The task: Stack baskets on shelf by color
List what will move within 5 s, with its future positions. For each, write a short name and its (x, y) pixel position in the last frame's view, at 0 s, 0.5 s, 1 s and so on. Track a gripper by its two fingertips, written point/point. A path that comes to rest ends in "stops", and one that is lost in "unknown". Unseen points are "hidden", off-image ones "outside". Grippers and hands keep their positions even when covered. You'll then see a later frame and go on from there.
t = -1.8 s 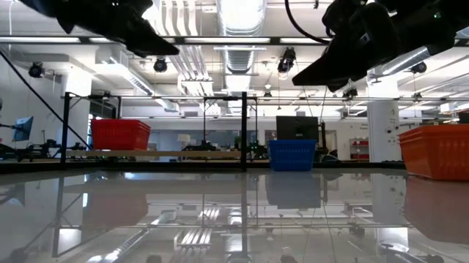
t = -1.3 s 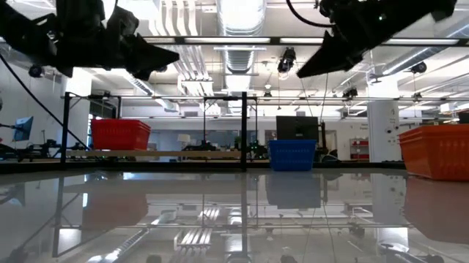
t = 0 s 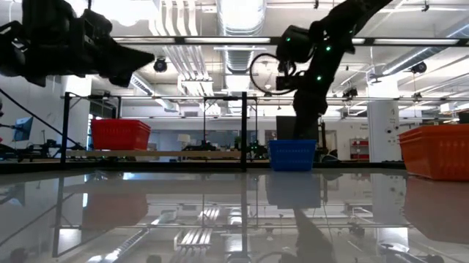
blue plastic basket stack: (292, 155) (292, 155) (292, 155) (292, 155) (298, 153) (305, 121) (245, 65) (197, 60) (187, 91) (176, 123) (174, 133)
robot's left gripper: (153, 56)/(153, 56) (156, 110)/(156, 110) (147, 124)/(147, 124) (141, 115)/(141, 115) (158, 81)/(158, 81) (155, 68)/(155, 68) (155, 68)/(154, 68) (138, 59)/(138, 59) (119, 50)/(119, 50) (121, 54)/(121, 54) (122, 55)/(122, 55)
robot's right gripper: (294, 138)/(294, 134) (285, 142)/(285, 139) (286, 140)/(286, 138) (292, 145)/(292, 143) (308, 157)/(307, 156) (320, 123)/(320, 123) (279, 24)/(279, 24) (189, 75)/(189, 75) (187, 135)/(187, 135) (177, 133)/(178, 133) (171, 135)/(175, 134)

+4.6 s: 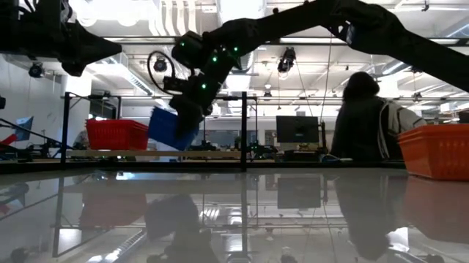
robot's left gripper: (121, 55)/(121, 54) (122, 56)/(122, 55) (127, 59)/(127, 59) (132, 64)/(132, 64) (144, 67)/(144, 67) (176, 80)/(176, 80) (184, 94)/(184, 94) (179, 119)/(179, 119) (159, 125)/(159, 125) (169, 91)/(169, 91) (211, 94)/(211, 94)
robot's right gripper: (178, 137)/(179, 137) (170, 135)/(175, 133) (175, 85)/(181, 85) (185, 66)/(185, 66) (220, 94)/(220, 94) (245, 88)/(245, 88) (250, 92)/(250, 92) stops

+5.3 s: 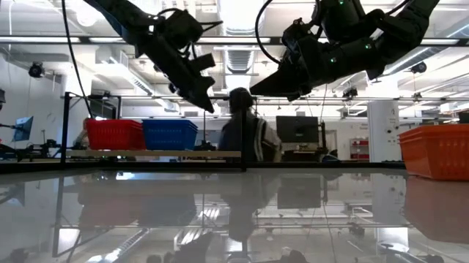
robot's left gripper: (212, 111)/(212, 111) (201, 122)/(201, 122) (196, 116)/(196, 116) (205, 119)/(205, 119) (199, 123)/(199, 123) (202, 117)/(203, 117) (198, 123)/(198, 123) (193, 100)/(193, 100) (180, 62)/(180, 62) (175, 70)/(175, 70) (175, 73)/(175, 72)
robot's right gripper: (250, 91)/(250, 91) (251, 92)/(251, 92) (251, 92)/(251, 92) (251, 92)/(251, 92) (251, 92)/(251, 92) (251, 92)/(251, 92) (251, 91)/(251, 91) (251, 82)/(251, 82) (300, 69)/(299, 73) (421, 76)/(412, 81) outside

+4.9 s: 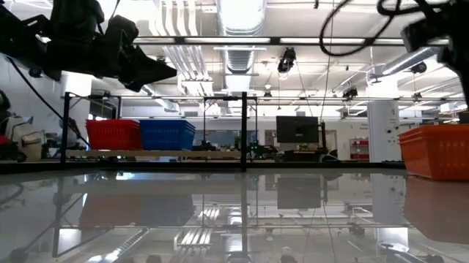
orange plastic basket stack: (442, 151) (442, 151) (352, 142) (272, 136) (237, 145) (209, 152) (209, 152) (209, 152) (209, 152) (208, 152) (203, 125)
robot's left gripper: (176, 72)/(176, 72) (175, 73)/(175, 73) (175, 70)/(175, 70) (175, 70)/(175, 70) (175, 70)/(175, 70) (175, 66)/(175, 66) (191, 72)/(191, 72) (200, 106)/(198, 105) (209, 128)/(204, 128) (206, 150)/(204, 150) (196, 112)/(195, 112)
robot's right gripper: outside outside (413, 101)/(412, 101) (277, 136)/(276, 136) (224, 145)/(224, 144) (231, 102)/(232, 100) (287, 98)/(287, 98) (318, 104)/(318, 104) (321, 96)/(321, 97) (320, 94)/(320, 94) (320, 92)/(320, 92)

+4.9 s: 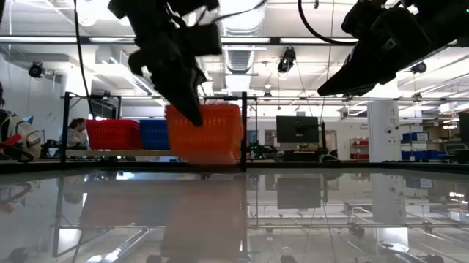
orange plastic basket stack: (204, 134) (200, 91) (212, 112) (211, 122) (213, 133) stops
robot's left gripper: (200, 125)/(200, 125) (198, 81)/(198, 81) (210, 105)/(210, 105) (210, 117)/(210, 117) (212, 129)/(211, 129) (210, 129)/(210, 130) (210, 128)/(209, 130) (212, 125)/(212, 126) (214, 122)/(214, 124) stops

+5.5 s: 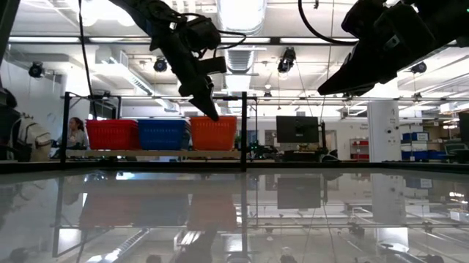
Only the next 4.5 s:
robot's left gripper: (216, 119)/(216, 120) (216, 118)/(216, 119) (214, 97)/(214, 97) (202, 73)/(203, 72) (182, 69)/(181, 69) (174, 51)/(174, 51) (156, 48)/(156, 48) (146, 59)/(146, 59) (135, 67)/(135, 67) (126, 76)/(126, 76)
robot's right gripper: (320, 91)/(320, 91) (320, 91)/(320, 91) (320, 91)/(320, 91) (318, 87)/(318, 87) (312, 88)/(312, 88) (307, 86)/(307, 86) (325, 60)/(325, 60) (335, 67)/(335, 67) (343, 66)/(342, 66) (357, 63)/(357, 63)

